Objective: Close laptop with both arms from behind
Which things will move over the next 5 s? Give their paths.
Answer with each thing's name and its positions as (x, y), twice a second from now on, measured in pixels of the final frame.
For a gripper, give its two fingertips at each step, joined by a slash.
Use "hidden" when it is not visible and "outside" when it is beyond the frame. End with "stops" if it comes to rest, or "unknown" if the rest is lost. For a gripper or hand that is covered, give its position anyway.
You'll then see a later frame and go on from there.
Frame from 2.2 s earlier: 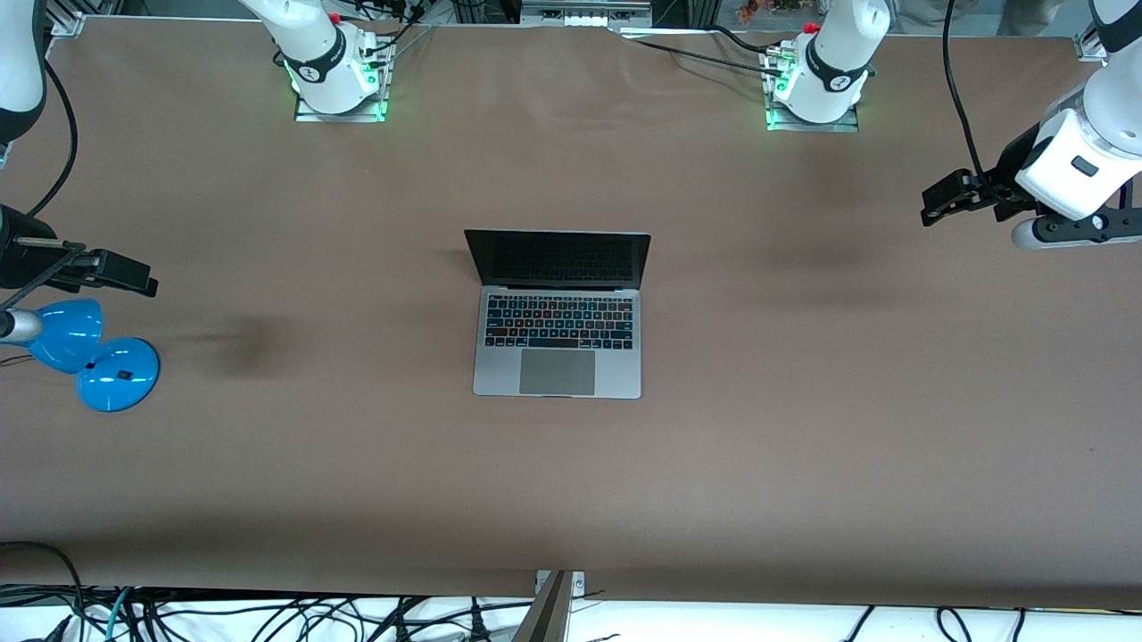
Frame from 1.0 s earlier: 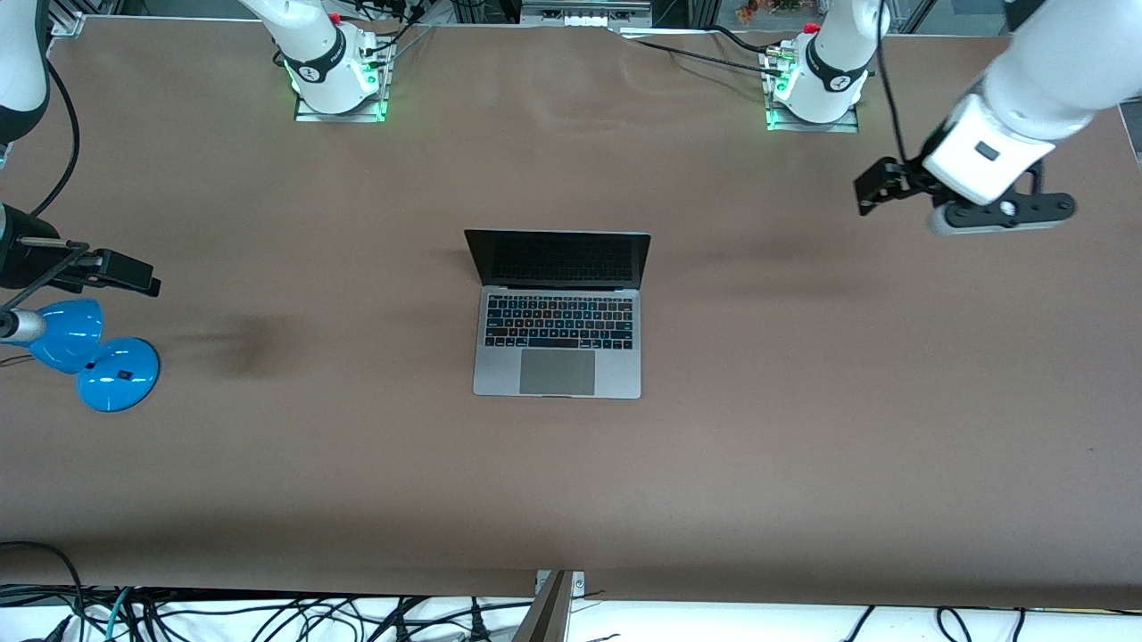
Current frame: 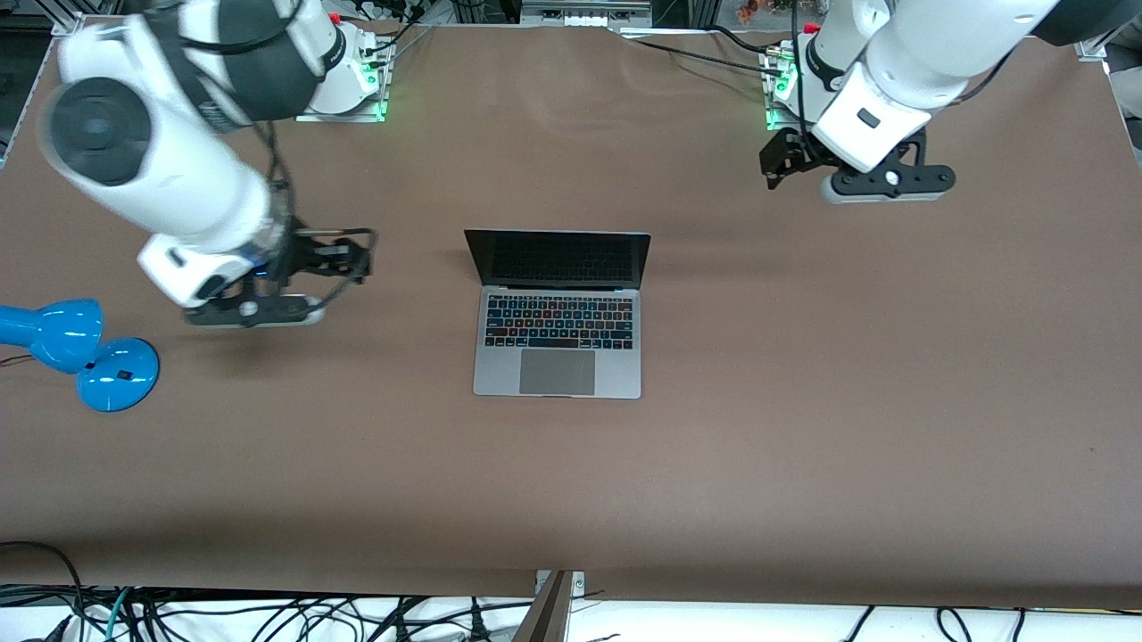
silver laptop: (559, 314) (559, 314) (559, 314) (559, 314) (559, 314) (559, 315) (559, 317) (559, 321) (559, 327) (559, 334) (558, 340)
robot's left gripper: (771, 184)/(838, 181) (716, 181)/(781, 178) (671, 194)/(730, 188) (646, 208)/(688, 201) (647, 216)/(648, 215) (636, 223)/(637, 223) (631, 237)/(631, 237) (631, 242)/(632, 242) (631, 253)/(631, 253) (632, 259)/(633, 259) (633, 274)/(634, 274)
robot's right gripper: (287, 281)/(355, 279) (370, 254)/(434, 257) (444, 237)/(493, 237) (502, 224)/(514, 223) (510, 226)/(515, 226) (523, 224)/(524, 224) (526, 227)/(527, 227) (534, 240)/(535, 240) (534, 252)/(536, 252) (532, 269)/(534, 269) (532, 276)/(533, 276)

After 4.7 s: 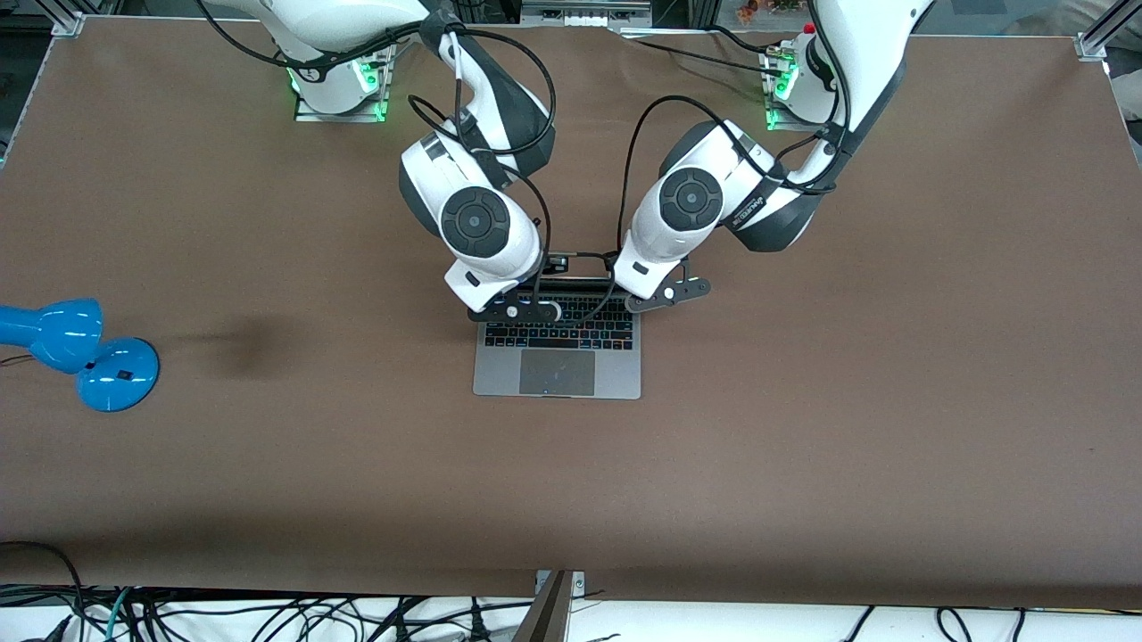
robot's left gripper: (634, 265)/(634, 265) (633, 284)/(633, 284) (638, 303)/(638, 303) (643, 318)/(643, 318) (645, 333)/(646, 333) (644, 339)/(645, 339) (645, 340)/(646, 340) (641, 344)/(642, 344) (638, 349)/(638, 349) (635, 352)/(635, 352) (630, 355)/(630, 355)
robot's right gripper: (532, 273)/(534, 273) (531, 282)/(532, 282) (532, 306)/(532, 306) (528, 318)/(529, 318) (525, 321)/(525, 321) (524, 339)/(525, 339) (522, 349)/(522, 349) (522, 354)/(523, 354) (522, 358)/(523, 358) (520, 365)/(521, 365) (521, 369)/(522, 369)

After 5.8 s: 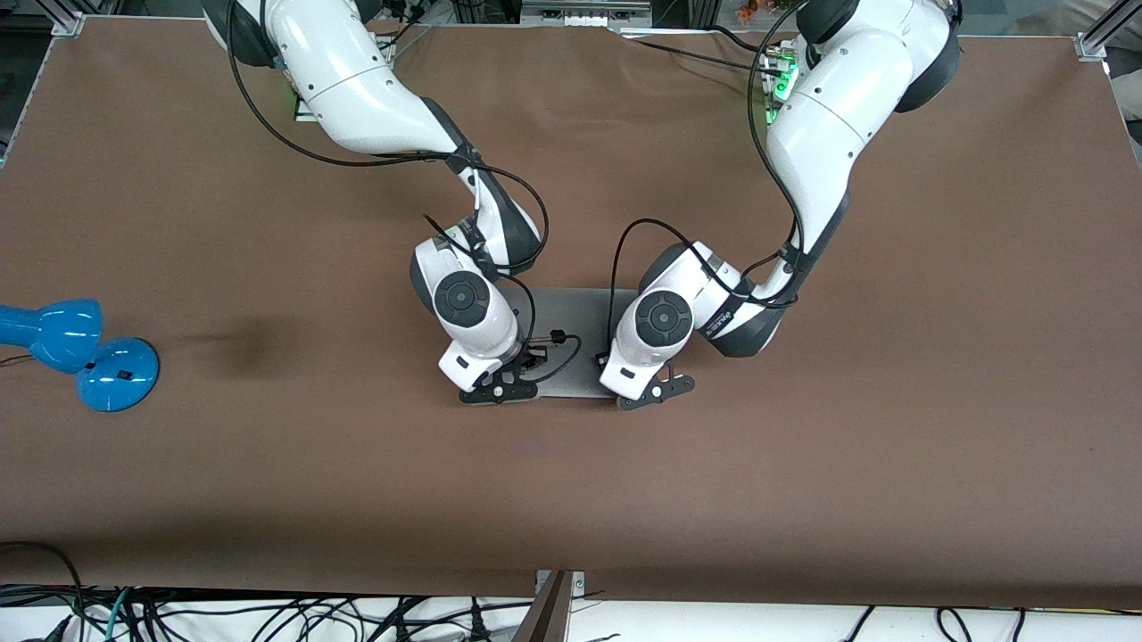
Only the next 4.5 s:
robot's left gripper: (628, 358)/(628, 358) (635, 364)/(642, 361) (648, 361)/(690, 350) (705, 326)/(760, 319) (840, 267)/(902, 260) (898, 200)/(965, 194) (949, 186)/(1020, 181) (937, 209)/(1013, 205) (928, 226)/(1001, 228) (931, 216)/(1002, 217)
robot's right gripper: (515, 372)/(518, 372) (494, 362)/(527, 362) (456, 337)/(497, 338) (356, 302)/(413, 309) (260, 290)/(327, 294) (180, 286)/(252, 290) (108, 284)/(182, 287) (97, 288)/(169, 292) (99, 294)/(172, 296) (86, 295)/(161, 296)

